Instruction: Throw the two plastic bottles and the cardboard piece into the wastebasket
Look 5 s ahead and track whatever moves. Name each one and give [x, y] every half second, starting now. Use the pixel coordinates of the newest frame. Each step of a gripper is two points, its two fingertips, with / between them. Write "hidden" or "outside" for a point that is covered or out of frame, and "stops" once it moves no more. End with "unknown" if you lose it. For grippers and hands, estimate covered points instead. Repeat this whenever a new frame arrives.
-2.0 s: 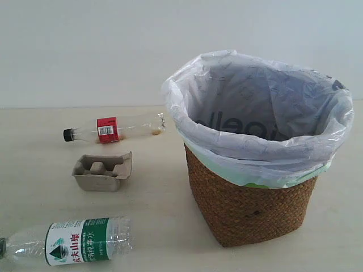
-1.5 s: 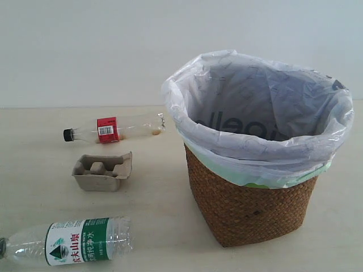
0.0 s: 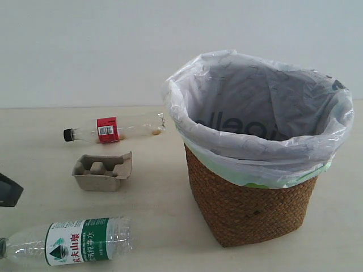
clear water bottle with green label: [69, 242] [69, 242] [69, 242] [69, 242] [70, 241] [69, 231] [61, 195] hidden hidden hidden hidden
robot's left gripper: [10, 199]/[12, 199] [14, 223]/[56, 213] [5, 225]/[19, 251] [48, 207]/[41, 250] [56, 228]/[43, 270] [50, 249]/outside [35, 226]/[45, 254] outside [5, 45]/[36, 32] outside outside

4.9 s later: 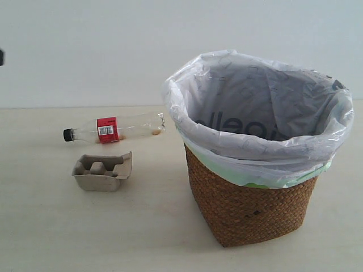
clear water bottle with green label: hidden [228, 40] [286, 126] [231, 129] [222, 129] stops
cardboard egg carton piece: [103, 172] [103, 172] [103, 172] [103, 172] [103, 172] [103, 172] [103, 172] [103, 172] [103, 172] [95, 174] [64, 133]
robot's left gripper: outside/[3, 55] outside [94, 16]/outside [15, 138]/[70, 142] [48, 152]/[84, 174] [86, 148]/[87, 182] [93, 142]/[95, 178] [99, 152]/[97, 188] [103, 154]/[101, 190] [102, 173]/[104, 190] [54, 110]/[68, 122]

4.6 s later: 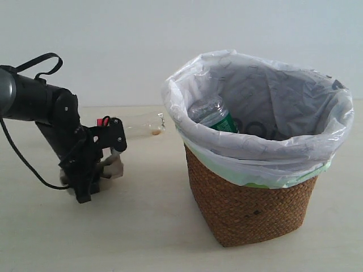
clear water bottle with green label: [222, 129] [222, 129] [222, 129] [222, 129] [222, 129] [221, 131] [220, 134] [219, 137] stops
cardboard egg carton piece: [92, 175] [57, 122] [22, 69] [74, 59] [19, 87] hidden hidden hidden hidden hidden hidden
robot's left gripper: [94, 174]/[96, 191] [30, 97]/[47, 106] outside outside outside/[2, 133] [97, 96]/[118, 99] [164, 10]/outside [10, 104]/[58, 120] [39, 118]/[69, 142] [89, 104]/[96, 124] [91, 102]/[97, 120]

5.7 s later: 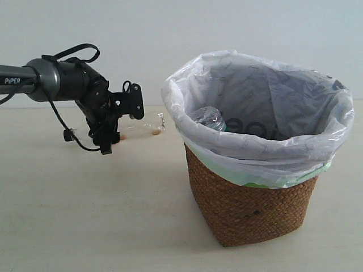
clear cola bottle with red label: [116, 129] [116, 132] [109, 133] [73, 89] [0, 63] [19, 67] [53, 34] [44, 32] [66, 22] hidden [83, 0]
robot's left gripper: [109, 116]/[112, 142] [114, 123]/[117, 147] [103, 126]/[110, 146] [61, 91]/[84, 101] outside/[6, 64] outside/[35, 69] outside [17, 43]/[49, 42] [23, 47]/[54, 39] [28, 44]/[60, 43] [5, 45]/[37, 39]

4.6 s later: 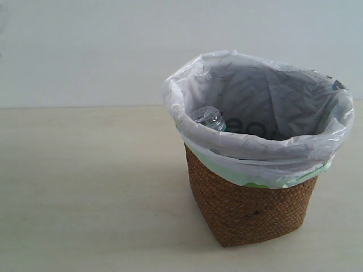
clear cola bottle with red label: hidden [83, 0] [231, 79] [240, 98] [248, 116] stops
robot's left gripper: outside outside outside outside/[38, 134] [35, 188]/[76, 180] [78, 200]/[81, 200] [91, 162]/[93, 161] [46, 185]/[48, 185] outside outside outside

